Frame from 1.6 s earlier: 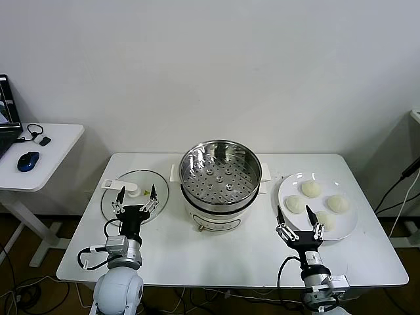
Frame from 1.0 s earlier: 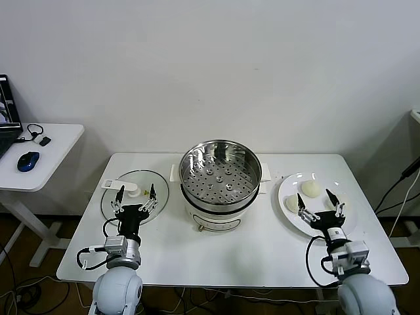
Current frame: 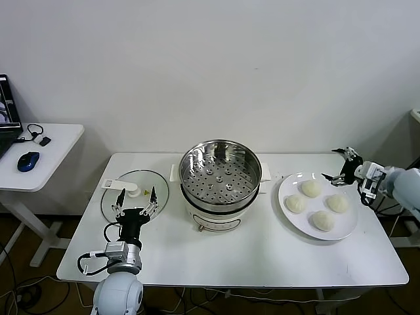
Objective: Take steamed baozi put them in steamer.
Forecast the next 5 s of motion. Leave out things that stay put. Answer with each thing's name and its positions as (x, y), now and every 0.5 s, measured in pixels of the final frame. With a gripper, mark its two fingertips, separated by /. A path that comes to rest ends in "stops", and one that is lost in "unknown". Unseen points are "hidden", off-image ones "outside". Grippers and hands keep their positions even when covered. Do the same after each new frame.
white baozi: (311, 189) (311, 189) (311, 189) (311, 189) (311, 189) (311, 189) (311, 188) (311, 187) (305, 163) (272, 145) (238, 142)
robot's left gripper: (123, 187)/(152, 185) (126, 190)/(154, 188) (124, 191)/(152, 189) (123, 194)/(150, 191) (123, 195)/(150, 193) (123, 197)/(150, 195) (123, 198)/(150, 196) (122, 196)/(149, 194) (120, 194)/(148, 192) (120, 193)/(147, 191) (117, 194)/(144, 192)
robot's right gripper: (328, 155)/(319, 178) (321, 166)/(323, 189) (321, 176)/(327, 197) (312, 177)/(318, 196) (311, 180)/(317, 199) (307, 181)/(312, 200) (307, 180)/(311, 199) (308, 183)/(311, 195) (299, 155)/(304, 167) (259, 135)/(271, 146) (217, 140)/(233, 146)

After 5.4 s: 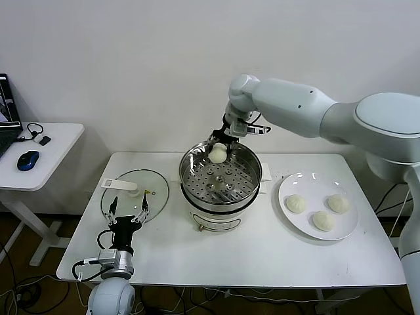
robot's right gripper: (206, 157)/(223, 161) (210, 158)/(225, 162) (207, 155)/(226, 162) (206, 148)/(228, 157) (223, 145)/(247, 157) (263, 139)/(277, 161) (295, 165)/(301, 187) (300, 179)/(304, 200) (300, 189)/(304, 209) (296, 194)/(300, 214) (293, 195)/(296, 215)

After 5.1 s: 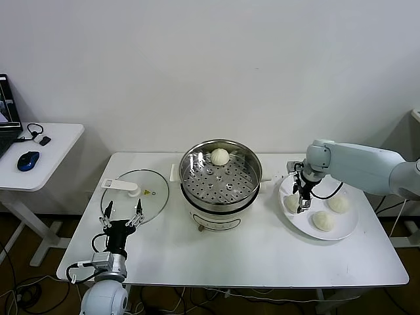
white baozi: (295, 203) (293, 194) (292, 184) (280, 177) (250, 174) (220, 170) (202, 169) (199, 172) (197, 174) stops
robot's left gripper: (111, 199)/(138, 197) (111, 199)/(138, 196) (111, 197)/(138, 195) (114, 194)/(141, 192) (114, 193)/(142, 191) (112, 193)/(140, 191) (111, 192)/(139, 190) (111, 192)/(139, 189) (111, 191)/(139, 189) (112, 190)/(141, 188) (113, 194)/(142, 191)
robot's right gripper: (293, 195)/(296, 214) (292, 198)/(295, 212) (292, 187)/(295, 202) (274, 151)/(278, 167) (231, 141)/(234, 158) (204, 158)/(207, 174) (197, 167)/(199, 182) (193, 168)/(195, 184) (200, 159)/(204, 179) (252, 151)/(260, 171) (305, 170)/(314, 191)

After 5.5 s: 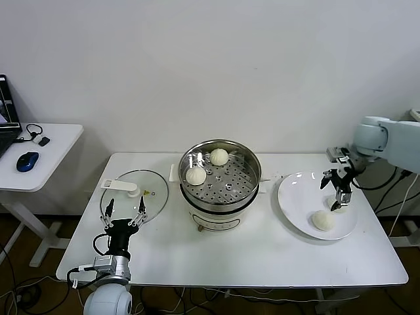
white baozi: (324, 220) (324, 220) (324, 220) (323, 220) (321, 217) (319, 213) (304, 198) (280, 176) (252, 165) (229, 175) (221, 186)
robot's right gripper: (319, 193)/(328, 215) (318, 207)/(327, 228) (318, 210)/(327, 231) (318, 211)/(326, 232) (317, 212)/(324, 229) (315, 209)/(322, 226) (305, 190)/(315, 207) (278, 162)/(292, 178) (239, 159)/(257, 172) (217, 176)/(236, 185) (208, 187)/(228, 195)

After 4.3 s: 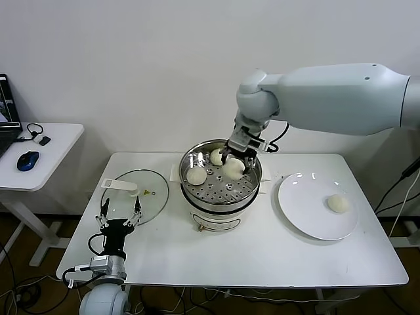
white baozi: (233, 169) (222, 184) (221, 188) (220, 191) stops
robot's left gripper: (107, 197)/(136, 194) (106, 198)/(135, 195) (106, 198)/(135, 195) (105, 199)/(134, 196) (104, 196)/(133, 193) (104, 195)/(133, 192) (102, 198)/(131, 195) (103, 199)/(132, 197) (103, 205)/(132, 202) stops
robot's right gripper: (222, 168)/(241, 179) (211, 184)/(231, 192) (205, 190)/(226, 196) (207, 190)/(230, 198) (215, 178)/(240, 187) (253, 160)/(271, 178) (297, 168)/(309, 189) (327, 180)/(339, 200) (337, 184)/(348, 205) (339, 192)/(348, 213) (334, 196)/(343, 216)

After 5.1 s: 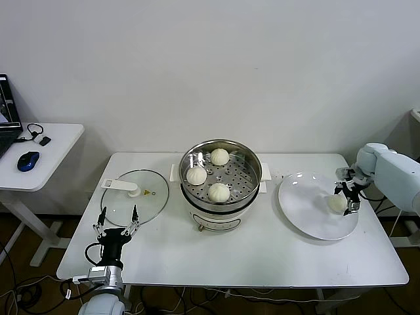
white baozi: (339, 203) (338, 201) (328, 174) (290, 157) (261, 152) (247, 165) (240, 171) stops
robot's left gripper: (105, 205)/(134, 203) (104, 205)/(134, 203) (107, 202)/(136, 200) (109, 199)/(138, 198) stops
robot's right gripper: (334, 197)/(343, 217) (335, 198)/(340, 211) (324, 172)/(332, 187) (290, 145)/(298, 161) (253, 148)/(259, 164) (241, 162)/(245, 178) (237, 168)/(241, 184) (235, 164)/(240, 185) (238, 154)/(243, 175) (245, 144)/(242, 167) (259, 135)/(244, 157)

